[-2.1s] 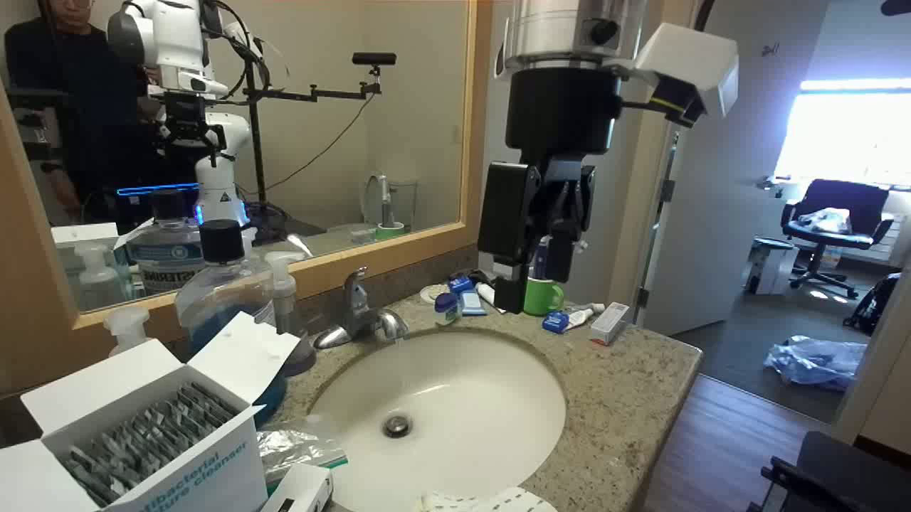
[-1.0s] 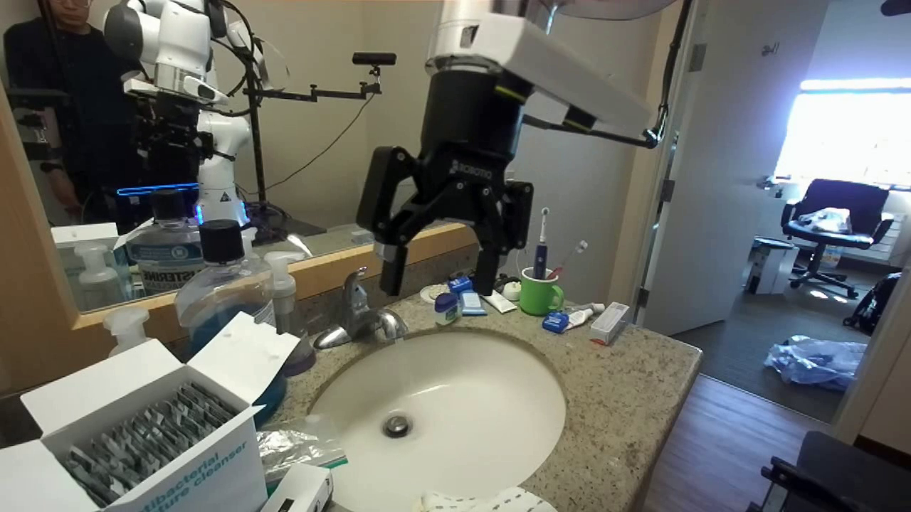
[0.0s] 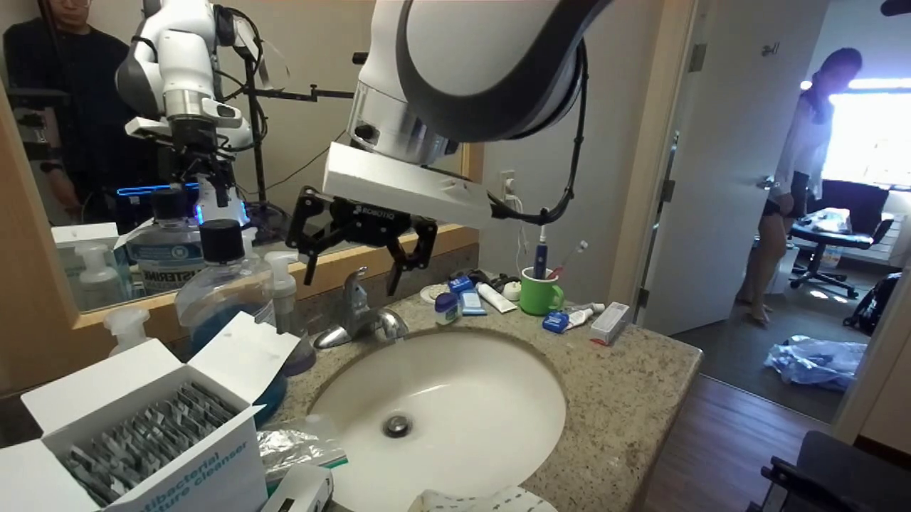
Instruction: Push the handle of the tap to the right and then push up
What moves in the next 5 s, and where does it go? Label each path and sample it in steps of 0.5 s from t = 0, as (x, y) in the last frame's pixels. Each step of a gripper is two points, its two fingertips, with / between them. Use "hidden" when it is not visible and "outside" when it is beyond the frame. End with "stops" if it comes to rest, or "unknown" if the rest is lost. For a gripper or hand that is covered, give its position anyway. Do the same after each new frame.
gripper: (387, 290)/(312, 280) (389, 295)/(318, 294) (385, 288)/(316, 294) (376, 284)/(334, 290) (347, 276)/(342, 277) (334, 272)/(333, 272) (331, 271)/(330, 271) (337, 277)/(336, 277) (347, 274)/(347, 274) stops

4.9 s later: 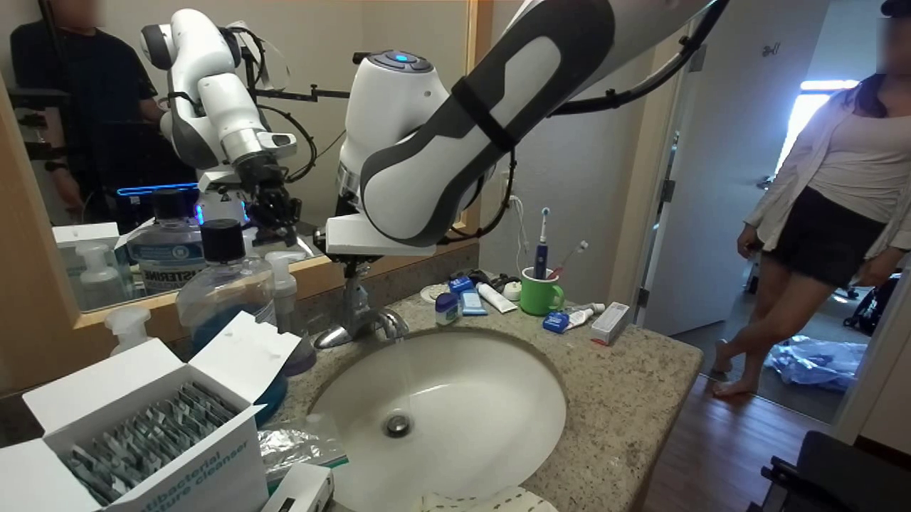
gripper: (350, 273)/(350, 273) (366, 271)/(365, 271) (372, 271)/(372, 271) (370, 269)/(370, 269) (360, 262)/(359, 262) (374, 283)/(373, 283) (386, 286)/(385, 286) (388, 285)/(388, 285) (384, 282)/(383, 282) stops

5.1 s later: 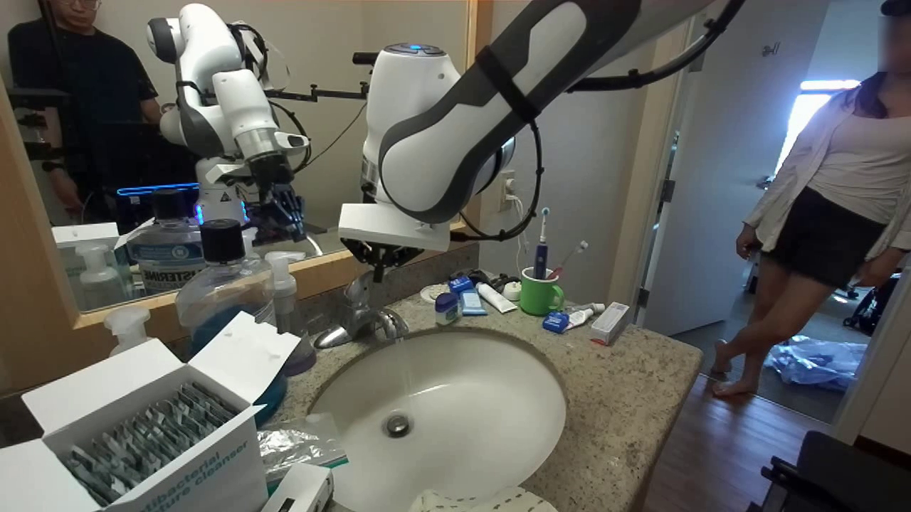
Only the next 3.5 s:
gripper: (379, 278)/(378, 278) (376, 271)/(375, 271) (376, 271)/(375, 270) (369, 266)/(368, 266) (369, 270)/(368, 270) (387, 279)/(384, 279) (406, 279)/(379, 284) (413, 278)/(371, 285)

